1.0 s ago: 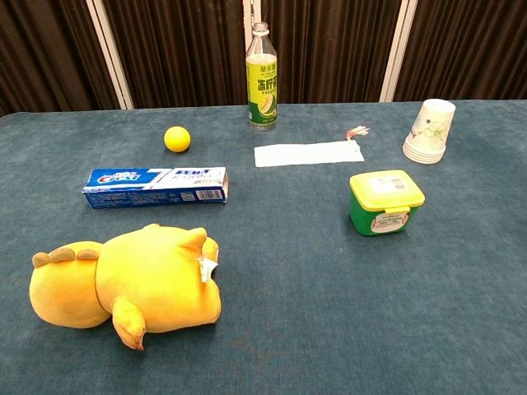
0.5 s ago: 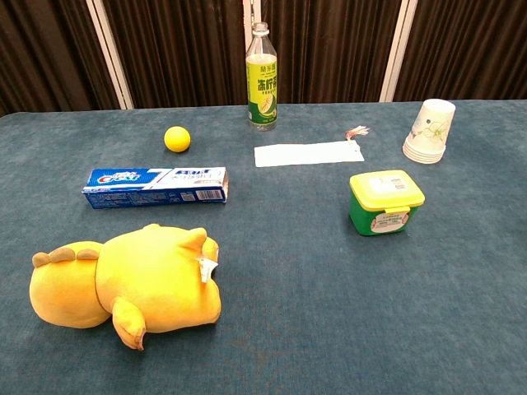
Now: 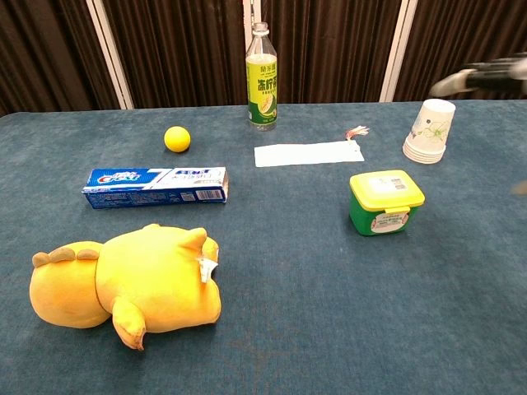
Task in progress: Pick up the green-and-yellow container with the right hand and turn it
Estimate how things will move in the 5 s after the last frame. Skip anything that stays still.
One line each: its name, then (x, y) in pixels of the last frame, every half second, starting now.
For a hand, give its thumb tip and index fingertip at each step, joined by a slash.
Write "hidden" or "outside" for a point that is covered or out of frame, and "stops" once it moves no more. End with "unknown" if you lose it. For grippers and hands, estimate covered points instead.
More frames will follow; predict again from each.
green container with yellow lid: (385, 202) (385, 202) (385, 200) (380, 183) (373, 165) (383, 181) (399, 198) (421, 215) (417, 214) (413, 211) (396, 199)
five-fingered robot hand: (512, 190)/(431, 91) (379, 219)/(309, 151) (372, 225)/(317, 181) (369, 205)/(344, 176) (370, 171)/(345, 142) (385, 185)/(359, 147) (420, 203)/(381, 144) (452, 218)/(388, 148) (446, 237)/(358, 192) (414, 237)/(343, 215) (390, 225)/(363, 205)

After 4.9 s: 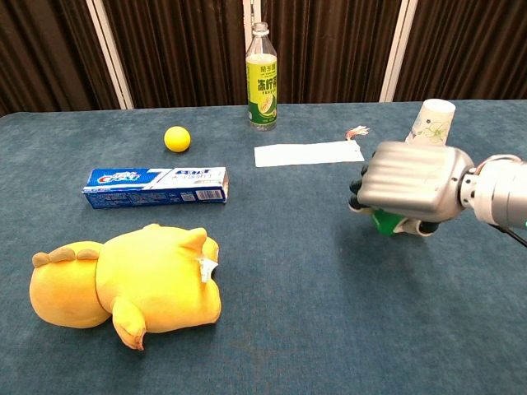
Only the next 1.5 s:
green container with yellow lid: (399, 200) (385, 194) (395, 209) (423, 211)
five-fingered robot hand: (395, 230)/(366, 211) (371, 207)/(350, 180) (385, 213)/(365, 187) (429, 244)/(371, 160)

